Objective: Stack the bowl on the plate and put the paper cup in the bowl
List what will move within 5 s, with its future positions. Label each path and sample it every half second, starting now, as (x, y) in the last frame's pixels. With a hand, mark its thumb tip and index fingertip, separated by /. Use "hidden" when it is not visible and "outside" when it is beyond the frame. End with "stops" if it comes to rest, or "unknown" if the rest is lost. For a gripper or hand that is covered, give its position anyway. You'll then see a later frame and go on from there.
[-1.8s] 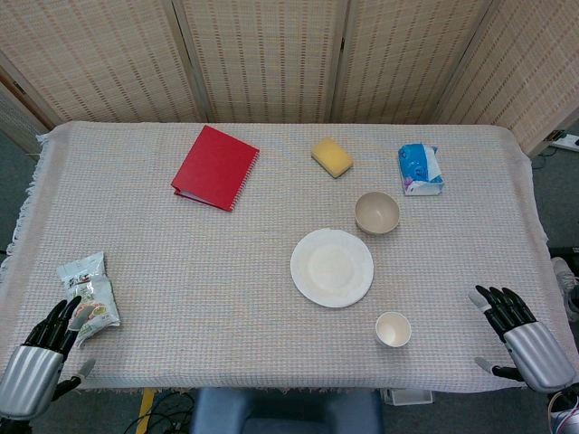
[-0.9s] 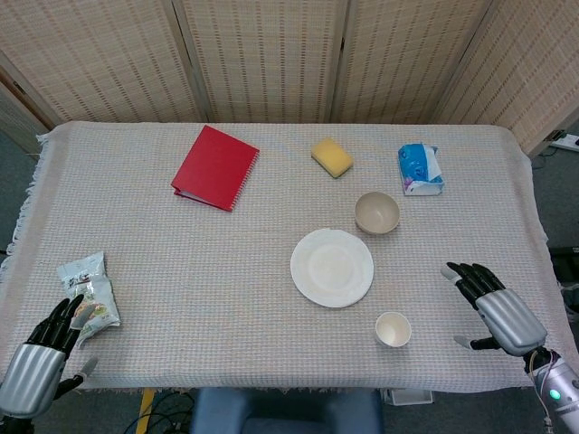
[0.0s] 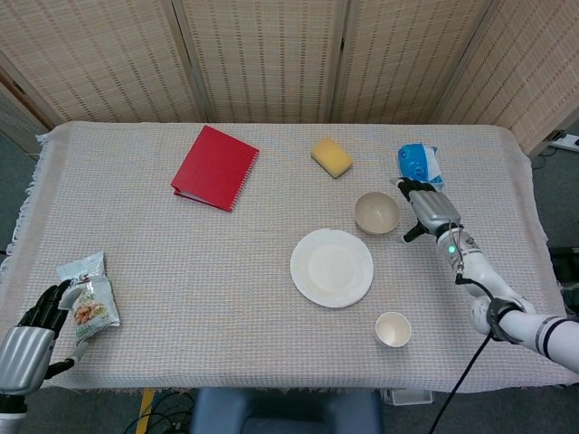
beige bowl: (377, 213) (377, 213) (377, 215) (378, 216) (378, 216) (376, 217) (372, 217) (356, 235) (342, 255) (339, 262) (340, 262)
right robot hand: (397, 241)/(391, 180) (385, 233)/(382, 179) (372, 233)/(367, 183) (375, 235)/(369, 182) (376, 237)/(370, 183) (372, 239)/(366, 190) (369, 236)/(364, 193) (357, 257)/(344, 212) (345, 278)/(328, 233) (339, 286)/(319, 236) (349, 292)/(325, 233)

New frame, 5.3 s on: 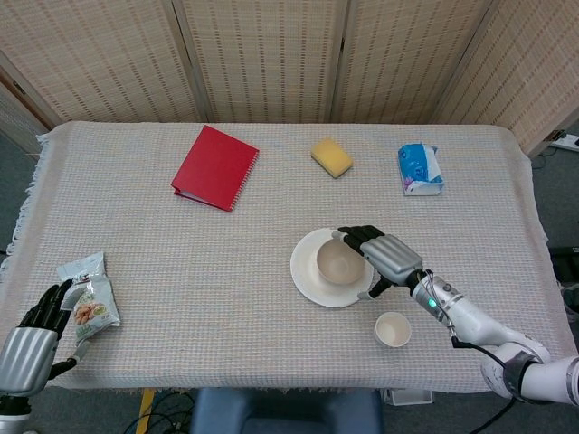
white paper cup: (393, 330) (393, 330) (393, 330) (393, 330) (385, 316) (369, 292) (351, 262) (346, 254) (346, 257) stops
right robot hand: (358, 296)/(332, 234) (390, 338)/(355, 284) (402, 348)/(367, 296) (403, 351)/(371, 307) (392, 336)/(367, 299) (377, 311)/(355, 274) (358, 281)/(342, 243) (349, 271)/(335, 236) (349, 274)/(335, 240) (354, 277)/(338, 235) (381, 278)/(362, 217)

